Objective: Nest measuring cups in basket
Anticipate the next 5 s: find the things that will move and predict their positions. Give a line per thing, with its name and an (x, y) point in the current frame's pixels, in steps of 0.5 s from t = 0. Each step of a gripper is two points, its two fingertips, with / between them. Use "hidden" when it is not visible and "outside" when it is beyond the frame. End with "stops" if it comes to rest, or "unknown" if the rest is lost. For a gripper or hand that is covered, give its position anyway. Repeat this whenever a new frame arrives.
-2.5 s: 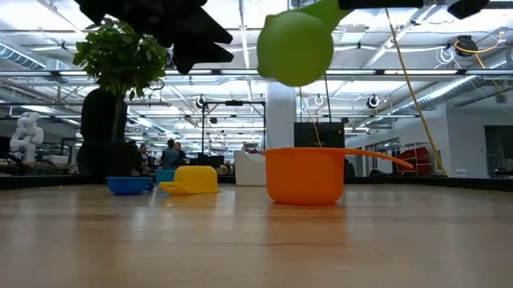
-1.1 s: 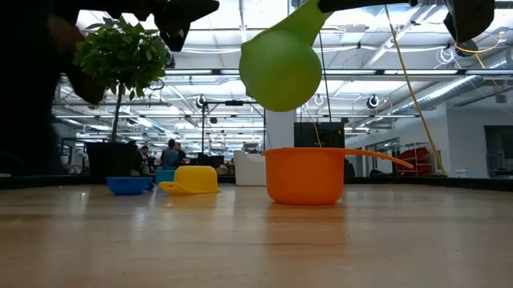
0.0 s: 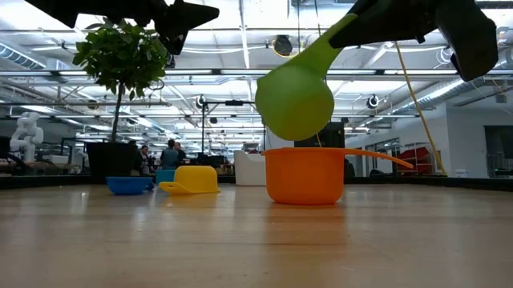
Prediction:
green measuring cup: (300, 94) (303, 112) (302, 130) (303, 134) (308, 160) (309, 166) (309, 166) (309, 166) stops
robot's left gripper: (219, 13)/outside (219, 12)/outside (220, 14)/outside (220, 13)/outside (222, 4)/outside (222, 4)/outside (222, 4)/outside (222, 3)/outside (224, 7)/outside stops
robot's right gripper: (334, 40)/(334, 40) (333, 67)/(333, 67) (334, 92)/(329, 83) (350, 99)/(337, 87) (367, 86)/(357, 88) (367, 84)/(369, 101) (363, 134)/(372, 144) (350, 140)/(364, 152) (351, 163)/(370, 169) (360, 169)/(369, 170) (361, 167)/(367, 168)

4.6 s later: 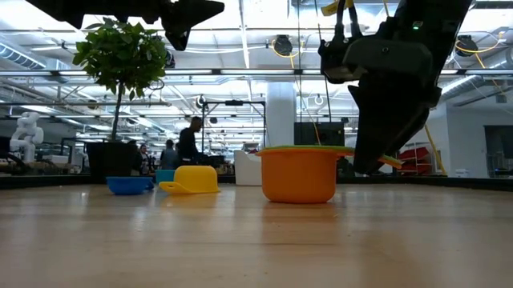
robot's left gripper: (224, 8)/outside (224, 7)/outside (224, 6)/outside outside outside (221, 5)/outside outside stops
robot's right gripper: (362, 169)/(369, 170) (362, 167)/(368, 169) (385, 141)/(387, 150) (435, 71)/(411, 98) (487, 97)/(453, 113) outside outside outside outside outside outside

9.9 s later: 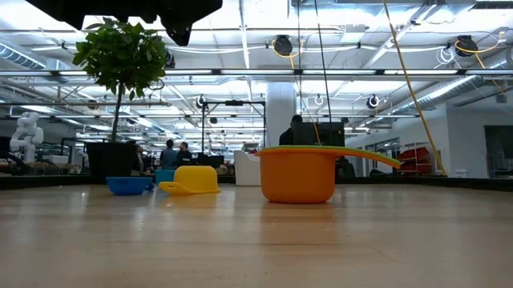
green measuring cup: (306, 169) (306, 169) (306, 169) (306, 169) (306, 169) (306, 169) (306, 169) (299, 168) (289, 168) (283, 169) (279, 169)
orange measuring cup: (303, 174) (303, 174) (303, 174) (303, 174) (303, 174) (303, 174) (303, 174) (295, 172) (286, 171) (281, 172) (277, 173)
dark purple measuring cup: hidden (483, 34) (492, 30) (505, 37) (508, 32) (450, 71) (398, 110) (400, 134) (419, 140) (426, 126) (428, 114)
robot's left gripper: (222, 5)/outside (226, 11)/outside outside outside outside outside (336, 28)/(359, 3) (310, 64)/(334, 39) (327, 59)/(358, 24) (330, 79)/(366, 39) (342, 75)/(383, 28)
robot's right gripper: outside outside outside outside outside (494, 68)/(494, 68) (410, 130)/(410, 130) (444, 157)/(444, 157) (472, 154)/(472, 154) (498, 120)/(498, 120) (482, 119)/(482, 119)

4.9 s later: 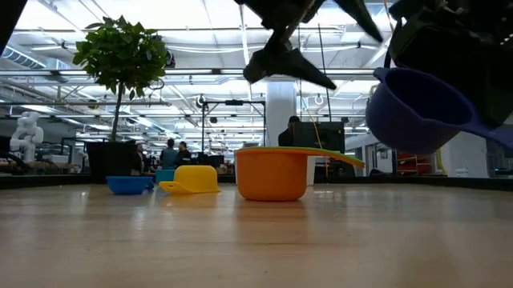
dark purple measuring cup: (431, 114) (413, 115) (415, 111) (416, 110) (362, 64) hidden hidden hidden hidden hidden hidden
robot's left gripper: (335, 83)/(377, 38) (358, 82)/(395, 43) (363, 77)/(385, 54) (373, 66)/(374, 65) (329, 20)/(329, 19) outside outside outside outside outside outside
robot's right gripper: (487, 119)/(487, 119) (456, 123)/(456, 123) (462, 117)/(462, 117) (456, 119)/(455, 121) (423, 79)/(389, 93) (417, 68)/(390, 48) outside outside outside outside outside

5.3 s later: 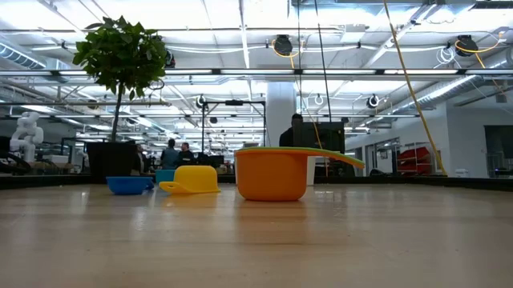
dark purple measuring cup: hidden hidden hidden hidden hidden hidden (301, 76) (275, 106) (273, 116) (274, 132) (274, 135)
robot's right gripper: outside outside outside outside outside outside (362, 37)/(362, 37) (330, 67)/(330, 67) (327, 72)/(327, 72) (330, 93)/(329, 91) (336, 103)/(333, 89)

